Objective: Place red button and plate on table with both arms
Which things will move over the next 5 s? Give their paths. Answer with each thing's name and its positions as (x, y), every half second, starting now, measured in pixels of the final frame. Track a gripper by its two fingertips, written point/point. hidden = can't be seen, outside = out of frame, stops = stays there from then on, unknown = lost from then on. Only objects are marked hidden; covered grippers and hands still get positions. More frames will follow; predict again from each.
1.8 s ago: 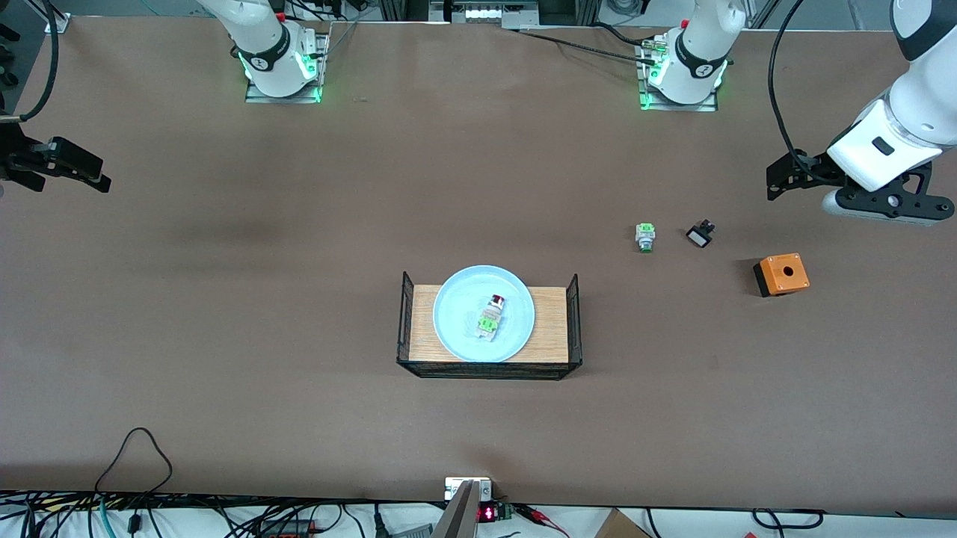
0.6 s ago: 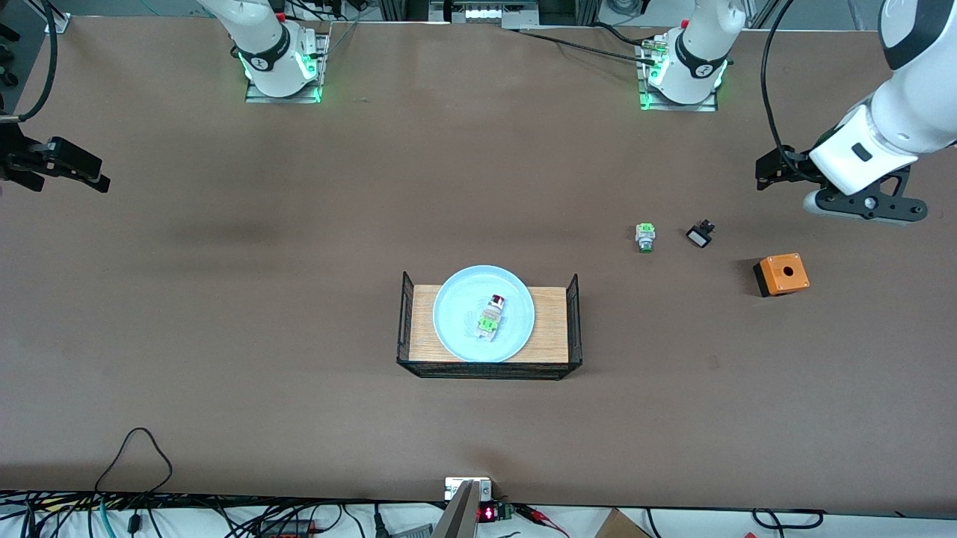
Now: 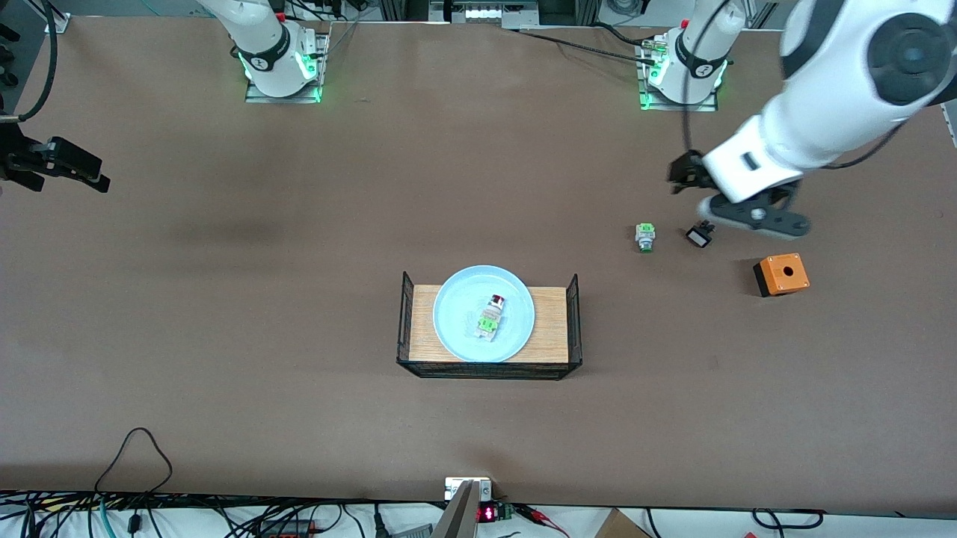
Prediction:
red button with white and green body: (490, 317) (490, 317) (490, 317) (490, 317) (490, 317) (488, 318) (487, 318) (536, 309) hidden (733, 297) (716, 297)
robot's left gripper: (678, 189)/(732, 202) (537, 225)/(589, 243) (485, 283)/(532, 301) (466, 303)/(511, 321) (461, 300)/(503, 321) (472, 310)/(498, 323) (475, 315)/(494, 324) (506, 299)/(527, 307) (619, 274)/(644, 279) (735, 285)/(757, 294) (722, 296)/(740, 305)
robot's right gripper: (44, 186)/(105, 187) (44, 185)/(104, 187) (44, 185)/(104, 187) (43, 185)/(104, 187) (41, 185)/(101, 187) (41, 185)/(102, 187) (41, 185)/(102, 187) (41, 185)/(101, 187) (38, 184)/(99, 187) (42, 184)/(103, 186) (114, 174)/(166, 183)

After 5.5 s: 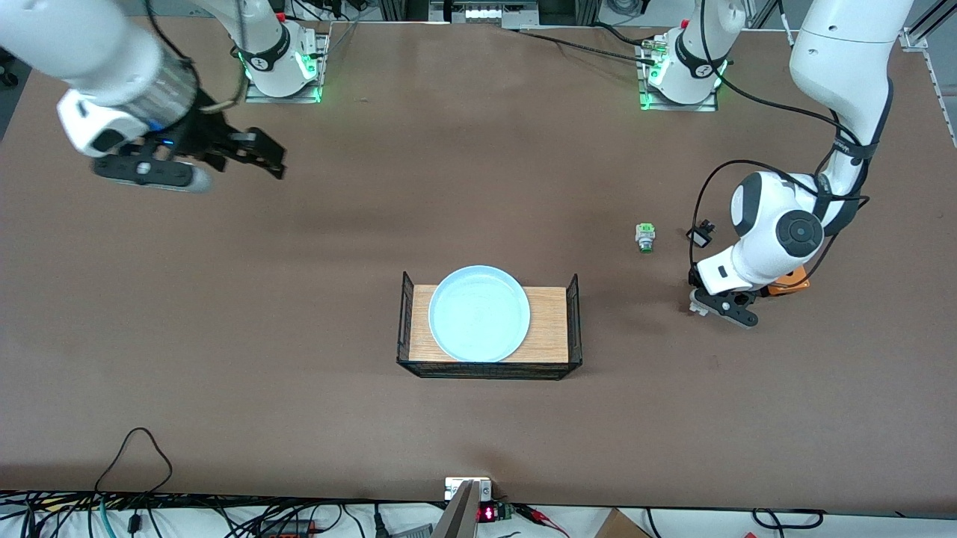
light blue plate: (478, 314) (478, 314) (478, 314) (478, 314) (478, 314) (478, 314) (479, 314) (489, 315) (498, 318) (499, 320) (513, 313)
robot's left gripper: (696, 292)/(712, 300) (690, 291)/(712, 301) (701, 278)/(739, 297) (744, 246)/(792, 267) (770, 215)/(827, 226) (775, 216)/(835, 221) (794, 217)/(854, 218) (793, 201)/(853, 202) (793, 201)/(853, 202) (790, 199)/(851, 201) (777, 196)/(838, 200)
robot's right gripper: (226, 167)/(280, 174) (337, 177)/(387, 189) (407, 194)/(447, 218) (437, 231)/(473, 257) (429, 260)/(460, 289) (430, 275)/(458, 306) (443, 277)/(471, 305) (452, 288)/(464, 301) (461, 292)/(462, 293) (463, 291)/(464, 292) (475, 282)/(476, 283)

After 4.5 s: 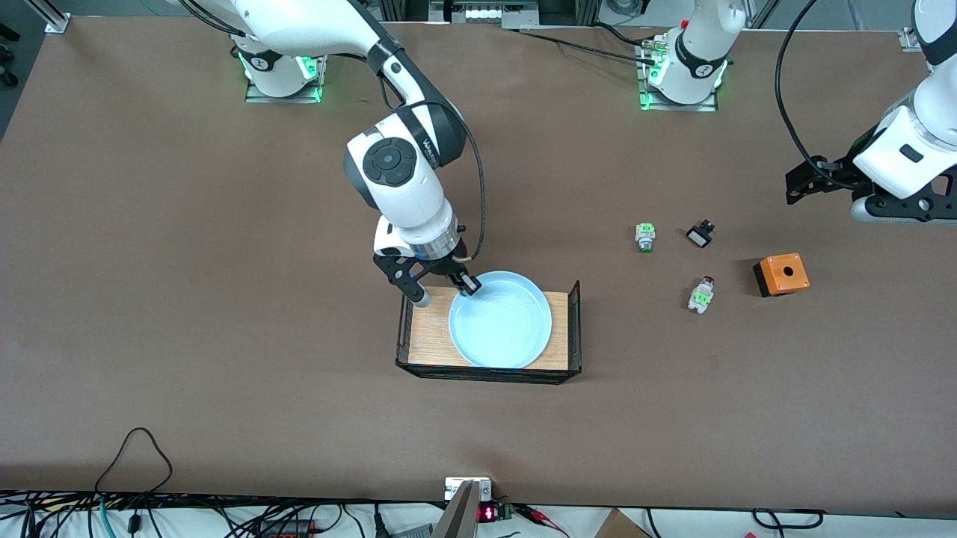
light blue plate: (499, 320) (514, 312) (489, 299) (421, 288) (336, 273) (265, 264) (246, 251) (240, 248) (249, 244) (259, 239) (260, 242)
robot's right gripper: (464, 291)/(465, 292) (476, 281)/(477, 282) (448, 267)/(449, 267) (368, 258)/(370, 259) (280, 255)/(281, 255) (207, 257)/(208, 257) (184, 249)/(186, 249) (188, 252)/(189, 252) (203, 246)/(204, 246) (214, 242)/(215, 242) (201, 238)/(220, 236)

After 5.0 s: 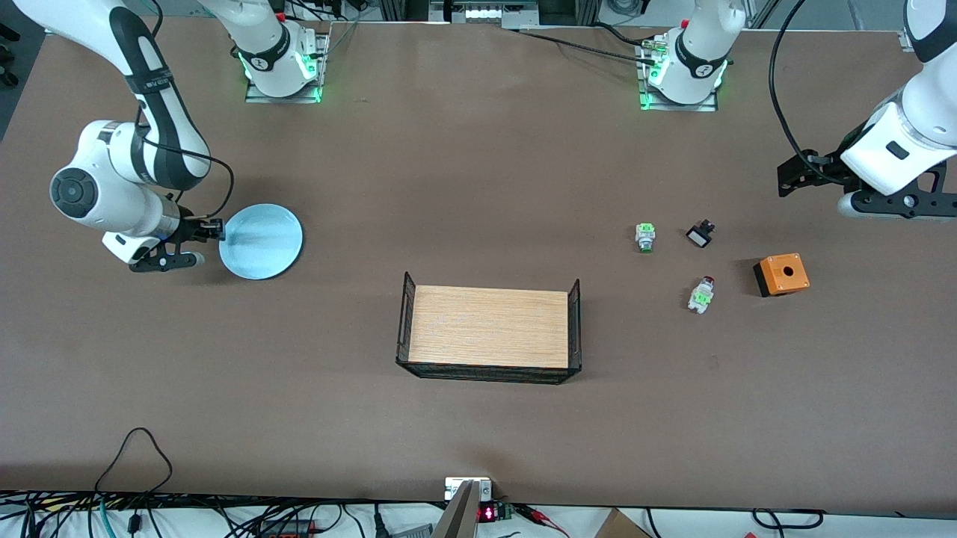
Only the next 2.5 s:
robot's right gripper: (204, 238)/(219, 237) (150, 232)/(195, 230) (106, 221)/(161, 222) (30, 206)/(93, 212) (29, 193)/(89, 200) (15, 173)/(78, 180)

